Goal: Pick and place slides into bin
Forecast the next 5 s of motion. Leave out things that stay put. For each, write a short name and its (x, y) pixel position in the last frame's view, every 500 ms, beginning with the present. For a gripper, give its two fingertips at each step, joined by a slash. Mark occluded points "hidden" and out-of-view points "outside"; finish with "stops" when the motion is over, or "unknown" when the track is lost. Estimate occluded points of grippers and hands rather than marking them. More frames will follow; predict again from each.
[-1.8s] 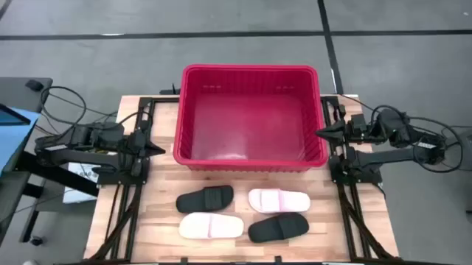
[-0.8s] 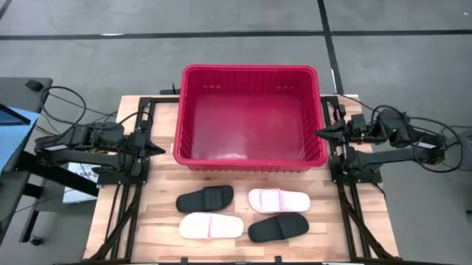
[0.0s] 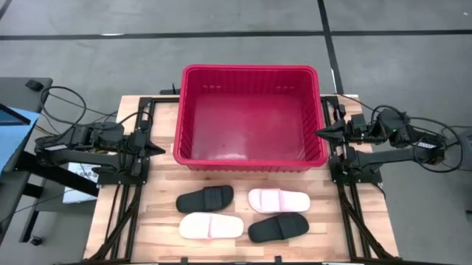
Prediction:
robot's left gripper: (166, 153)/(166, 153) (166, 153)/(166, 153) (169, 148)/(169, 148) (148, 179)/(148, 179) (184, 191)/(184, 191) (186, 204)/(186, 204) (188, 201)/(188, 201) (180, 201)/(180, 201) (174, 203)/(174, 203) (173, 203)/(173, 203) (179, 198)/(179, 198)

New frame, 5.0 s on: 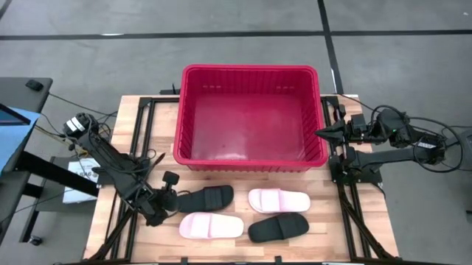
robot's left gripper: (179, 198)/(179, 198) (180, 202)/(180, 202) (180, 208)/(180, 208) (183, 222)/(183, 222) (180, 226)/(180, 226) (183, 224)/(182, 224) (186, 219)/(181, 226) (182, 220)/(175, 224) (185, 222)/(178, 226) (186, 223)/(179, 226) (185, 224)/(182, 225)

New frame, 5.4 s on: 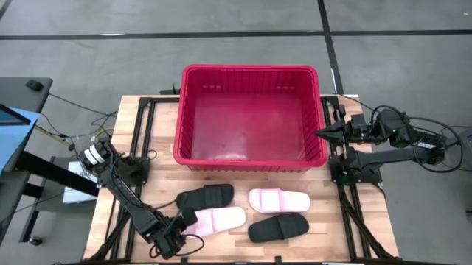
pink slide sandal: (213, 222) (218, 233) (223, 224) (231, 193) (239, 166) (245, 149) (248, 136) (251, 124) (252, 118) (252, 117) (251, 114)
robot's left gripper: (184, 227)/(184, 227) (190, 242)/(190, 242) (192, 237)/(192, 237) (199, 208)/(199, 208) (211, 182)/(211, 182) (215, 160)/(215, 160) (218, 143)/(218, 143) (225, 142)/(225, 142) (225, 140)/(225, 140) stops
robot's right gripper: (313, 133)/(313, 133) (313, 133)/(313, 133) (313, 133)/(313, 133) (313, 133)/(313, 133) (313, 133)/(313, 133) (303, 135)/(303, 135) (287, 137)/(287, 131) (278, 122)/(282, 112) (273, 143)/(276, 128) (272, 135)/(276, 120) (283, 105)/(293, 95)

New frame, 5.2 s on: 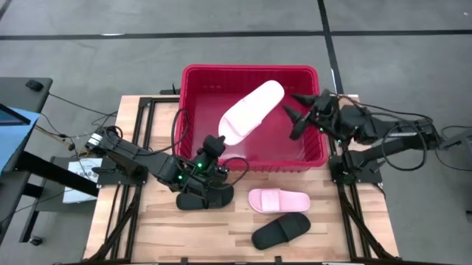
pink slide sandal: (251, 113) (250, 112) (250, 111) (250, 112) (252, 112) (261, 103) (266, 98) (266, 104) (265, 112) (268, 120) (269, 127)
robot's left gripper: (224, 137)/(224, 137) (223, 135)/(223, 135) (223, 136)/(223, 136) (223, 136)/(223, 136) (227, 141)/(227, 141) (228, 146)/(227, 147) (222, 150)/(221, 151) (220, 154)/(220, 155) stops
robot's right gripper: (282, 104)/(289, 95) (280, 97)/(285, 90) (276, 96)/(280, 89) (271, 94)/(273, 90) (275, 92)/(276, 91) (285, 83)/(286, 81) (289, 80)/(290, 78) (277, 81)/(277, 79) (270, 87)/(271, 86) (269, 99)/(270, 98) (269, 103)/(270, 102)

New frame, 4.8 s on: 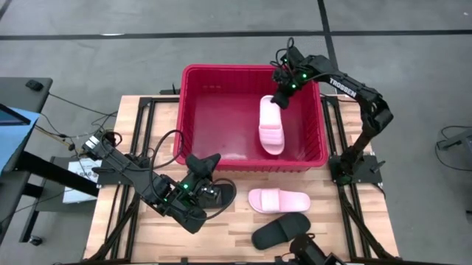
pink slide sandal: (271, 125) (265, 130) (265, 131) stops
robot's left gripper: (220, 154)/(220, 155) (220, 154)/(220, 155) (221, 156)/(221, 157) (221, 156)/(221, 157) (221, 156)/(221, 157) (221, 156)/(221, 157) (221, 156)/(221, 157) (221, 156)/(221, 157) (221, 156)/(221, 157) (220, 155)/(220, 156) (204, 142)/(205, 144)
robot's right gripper: (271, 102)/(271, 101) (266, 106)/(267, 106) (266, 109)/(267, 108) (267, 110)/(267, 109) (267, 112)/(270, 107) (266, 113)/(270, 106) (268, 108)/(272, 100) (283, 88)/(287, 77) (297, 112)/(298, 98) (304, 148)/(300, 135) (308, 179)/(305, 168)

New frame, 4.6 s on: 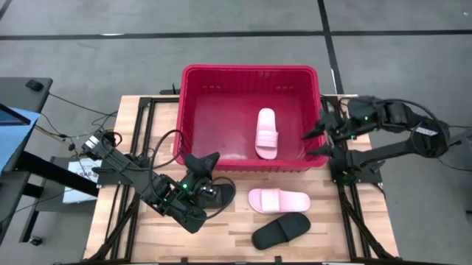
robot's left gripper: (219, 153)/(219, 154) (201, 141)/(202, 142) (196, 141)/(197, 143) (196, 141)/(197, 143) (196, 141)/(197, 143) (196, 141)/(197, 143) (197, 146)/(198, 147) stops
robot's right gripper: (306, 154)/(302, 141) (307, 185)/(304, 174) (306, 197)/(306, 187) (305, 196)/(308, 186) (310, 195)/(316, 187) (308, 204)/(316, 198) (303, 205)/(311, 199) (303, 206)/(311, 201) (303, 206)/(312, 201) (309, 203)/(318, 197) (282, 202)/(289, 195)

